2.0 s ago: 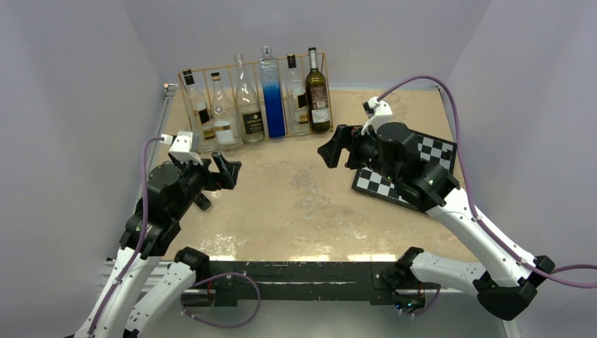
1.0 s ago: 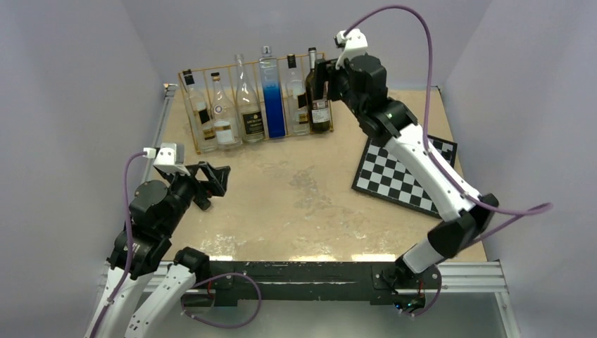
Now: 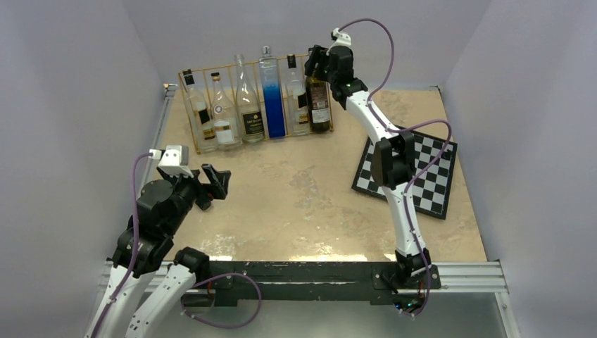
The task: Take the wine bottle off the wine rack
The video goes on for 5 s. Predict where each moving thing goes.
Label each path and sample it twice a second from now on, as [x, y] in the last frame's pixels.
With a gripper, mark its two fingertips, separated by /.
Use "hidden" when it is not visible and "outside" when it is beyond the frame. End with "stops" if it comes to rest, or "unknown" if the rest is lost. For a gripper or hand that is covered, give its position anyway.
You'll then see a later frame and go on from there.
dark green wine bottle: [317, 94] [317, 94] [317, 94] [318, 94] [319, 94] [320, 92] [320, 89] [324, 105] [325, 144] [330, 159] [334, 162]
robot's right gripper: [305, 65]/[322, 67] [306, 64]/[321, 68] [310, 57]/[318, 59] [308, 59]/[319, 64] [311, 59]/[319, 61] [315, 58]/[322, 58] [322, 62]/[329, 61] [322, 80]/[329, 76] [321, 130]/[327, 125] [328, 140]/[334, 135] [330, 142]/[337, 137]

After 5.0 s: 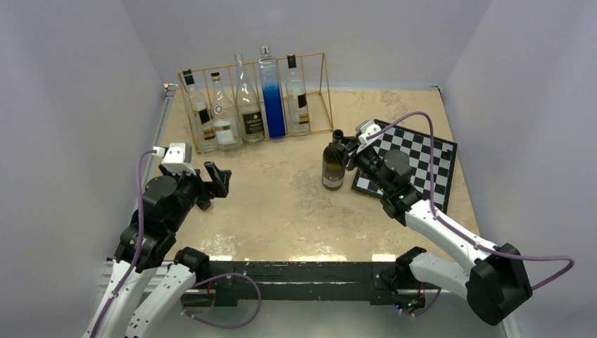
square clear bottle with black-gold label: [200, 114] [200, 114] [200, 114] [200, 114] [200, 114] [200, 114] [200, 114] [197, 107] [198, 116] [205, 134] [211, 151]
robot's left gripper: [201, 170]/[230, 171] [201, 170]/[229, 171] [189, 153]/[220, 149] [164, 102]/[189, 91] [179, 82]/[197, 75] [183, 86]/[198, 81] [187, 88]/[195, 86] [183, 88]/[192, 86] [178, 96]/[187, 95] [196, 128]/[205, 127] [197, 143]/[206, 142]
robot's right gripper: [330, 142]/[338, 137] [338, 138]/[356, 127] [354, 159]/[378, 151] [358, 176]/[379, 166] [358, 179]/[379, 169] [355, 177]/[376, 167] [353, 174]/[375, 163] [353, 170]/[375, 159] [356, 170]/[379, 159] [362, 171]/[385, 159] [361, 172]/[385, 160]

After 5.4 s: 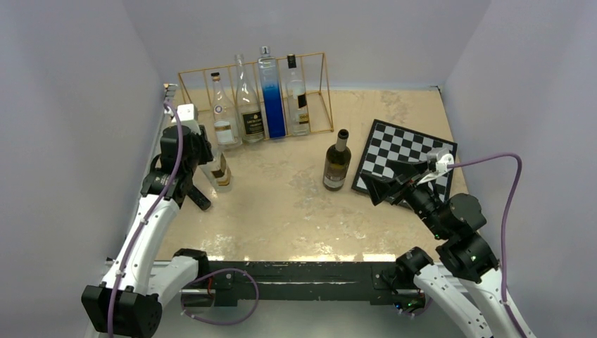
robot's left gripper: [199, 145]/[209, 144] [200, 149]/[210, 148] [194, 150]/[217, 148] [189, 141]/[218, 140] [185, 100]/[214, 97] [199, 82]/[223, 80] [205, 86]/[225, 84] [212, 86]/[227, 84] [216, 85]/[225, 84] [216, 87]/[225, 86] [215, 80]/[224, 81]
robot's right gripper: [362, 172]/[386, 160] [363, 173]/[387, 160] [363, 173]/[387, 161] [358, 153]/[383, 144] [351, 143]/[376, 134] [360, 153]/[384, 142] [363, 160]/[387, 148] stops

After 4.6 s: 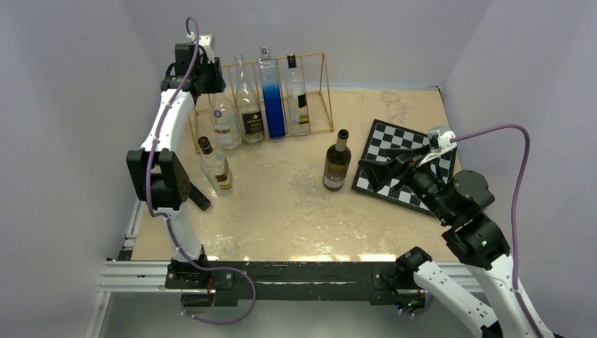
round clear bottle with white label: [224, 114] [228, 107] [260, 126] [267, 174] [246, 205] [243, 209] stops
robot's left gripper: [216, 85]/[225, 84] [220, 76]/[229, 77] [252, 88]/[261, 91] [269, 146]/[276, 152] [245, 178]/[253, 185] [241, 183]/[248, 190] [227, 171]/[249, 188] [212, 144]/[241, 161] [200, 126]/[234, 135] [200, 136]/[233, 148] [201, 137]/[233, 149]
robot's right gripper: [360, 159]/[384, 149] [363, 160]/[387, 149] [363, 162]/[387, 151] [363, 165]/[388, 152] [362, 167]/[386, 154] [361, 167]/[386, 154] [359, 165]/[384, 153] [353, 146]/[378, 136] [328, 86]/[356, 77] [287, 62]/[312, 55] [286, 85]/[309, 77]

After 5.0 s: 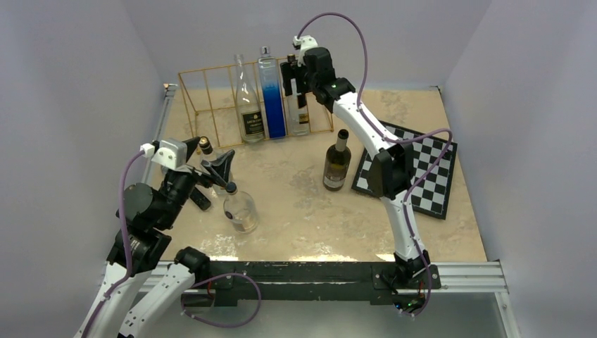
dark green wine bottle: [337, 162] [337, 162] [337, 162] [337, 162] [337, 162] [337, 162] [343, 157] [355, 126] [357, 102] stops
robot's right gripper: [286, 85]/[309, 77] [287, 86]/[309, 79] [286, 91]/[308, 84] [285, 91]/[307, 85] [315, 66]/[342, 56] [327, 137]/[350, 129] [339, 133]/[346, 131] [357, 83]/[364, 81] [358, 72]/[366, 72] [352, 61]/[375, 61] [304, 62]/[328, 58]

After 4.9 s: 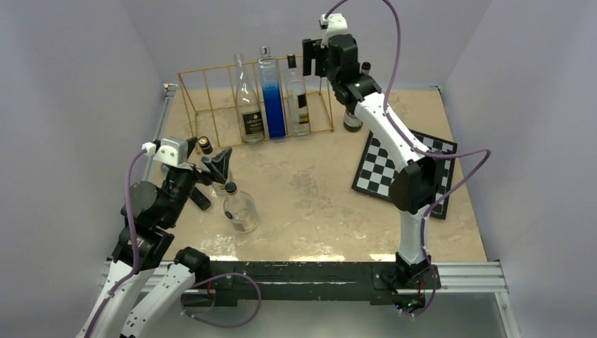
robot's left gripper: [198, 137]/[230, 147] [195, 138]/[227, 147] [193, 138]/[226, 147] [191, 138]/[224, 145] [190, 137]/[223, 144] [191, 137]/[224, 144] [191, 137]/[224, 144] [191, 137]/[224, 143] [189, 137]/[222, 143] [186, 127]/[220, 132] [197, 69]/[231, 70]
robot's right gripper: [308, 58]/[333, 54] [291, 98]/[313, 96] [280, 89]/[304, 88] [285, 95]/[307, 93] [283, 89]/[305, 83] [283, 77]/[305, 68] [284, 77]/[299, 63] [284, 73]/[296, 62] [285, 70]/[293, 62] [287, 66]/[289, 64] [294, 61]/[309, 50]

